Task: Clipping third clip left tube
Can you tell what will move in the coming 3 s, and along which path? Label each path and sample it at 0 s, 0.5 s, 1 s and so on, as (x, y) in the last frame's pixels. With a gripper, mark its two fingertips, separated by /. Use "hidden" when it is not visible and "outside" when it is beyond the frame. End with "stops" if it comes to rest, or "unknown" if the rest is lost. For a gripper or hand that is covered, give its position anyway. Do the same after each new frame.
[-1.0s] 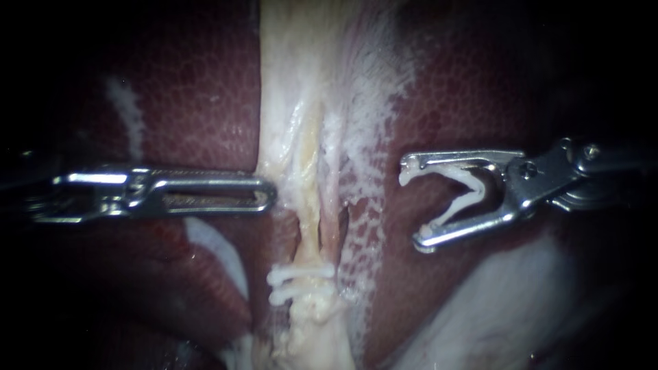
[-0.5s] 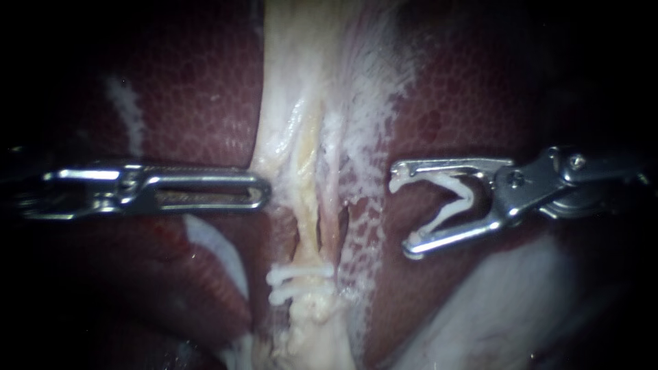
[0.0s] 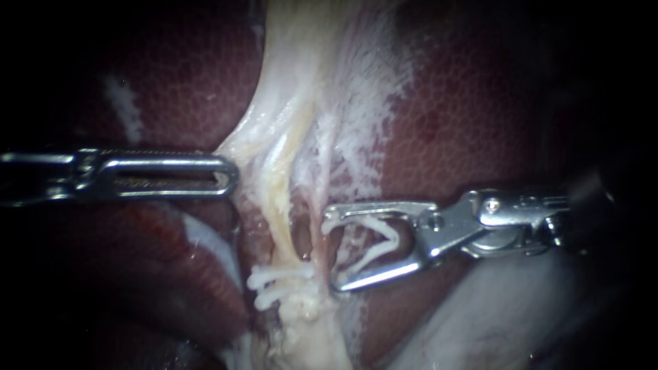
white surgical clip: (362, 245) (323, 246) (305, 258) (276, 266) (254, 255) (263, 238) (268, 227)
right gripper: (326, 212)/(333, 286) (287, 213)/(292, 287) (276, 225)/(273, 300) (243, 235)/(249, 309) (216, 228)/(230, 302) (224, 210)/(240, 283) (228, 199)/(246, 272)

